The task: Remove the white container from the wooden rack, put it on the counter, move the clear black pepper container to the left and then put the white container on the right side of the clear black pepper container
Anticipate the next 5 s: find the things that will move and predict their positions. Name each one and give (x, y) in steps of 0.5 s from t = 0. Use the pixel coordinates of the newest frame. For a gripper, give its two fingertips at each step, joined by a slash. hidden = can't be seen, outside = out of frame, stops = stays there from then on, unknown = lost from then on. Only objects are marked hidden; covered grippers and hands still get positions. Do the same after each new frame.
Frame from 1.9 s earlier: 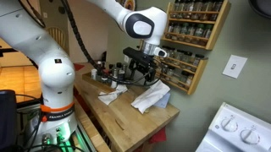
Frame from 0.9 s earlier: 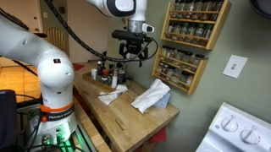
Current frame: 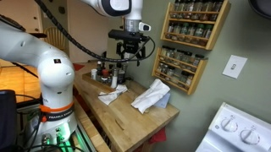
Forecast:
gripper: (138, 66)/(124, 63) (134, 60)/(121, 59) (120, 60)/(110, 56) (120, 60)/(110, 56) (112, 59)/(102, 54) (107, 60)/(98, 57) (107, 60)/(97, 57) (103, 62)/(94, 59) (100, 64)/(91, 61) (97, 67)/(87, 64) (97, 70)/(88, 67)

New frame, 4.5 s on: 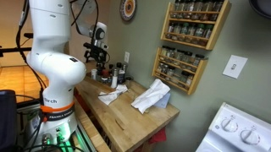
white container: (94, 75) (94, 75) (94, 75) (94, 75) (94, 74) (93, 73) (93, 71) (89, 66) (84, 65) hidden hidden
gripper: (97, 67)/(87, 63) (97, 70)/(88, 66) (97, 71)/(88, 68) (98, 71)/(89, 68) (98, 73)/(90, 70) (97, 73)/(91, 71) (97, 69)/(91, 67) (93, 63)/(87, 61) (86, 65)/(81, 63) (85, 73)/(80, 71) (90, 74)/(86, 72)

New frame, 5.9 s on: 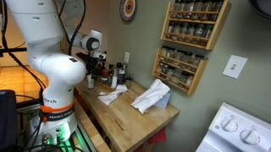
gripper: (93, 79)/(89, 76) (94, 79)/(89, 74) (99, 77)/(91, 73) (106, 75)/(98, 71) (107, 75)/(98, 71) (107, 74)/(99, 70) (106, 74)/(98, 71) (105, 77)/(97, 73) (104, 76)/(97, 73) (103, 76)/(98, 74) (101, 72)/(96, 70)

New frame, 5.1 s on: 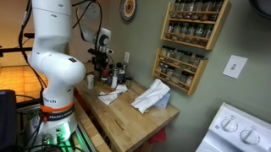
white container: (90, 82) (90, 82) (90, 82) (90, 82) (90, 82) (90, 82) (90, 82) (90, 82) (91, 81) (91, 77) (93, 75)
gripper: (101, 72)/(96, 70) (97, 71)/(92, 69) (97, 73)/(92, 71) (98, 71)/(90, 68) (94, 71)/(85, 67) (91, 76)/(82, 72) (92, 77)/(84, 74) (93, 79)/(87, 77) (93, 79)/(89, 77) (93, 76)/(89, 74) (96, 71)/(91, 69)

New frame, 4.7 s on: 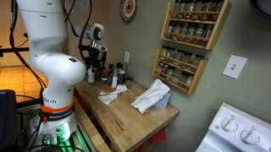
white container: (91, 76) (95, 74) (98, 74) (98, 74) (98, 73) (99, 74) (99, 75) stops
gripper: (93, 72)/(89, 71) (98, 71)/(93, 70) (101, 70)/(96, 69) (102, 70)/(97, 69) (102, 69)/(97, 68) (102, 70)/(97, 69) stops

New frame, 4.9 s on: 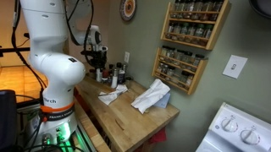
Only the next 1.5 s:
gripper: (102, 72)/(97, 71) (102, 73)/(96, 71) (103, 68)/(95, 66) (100, 62)/(91, 59)

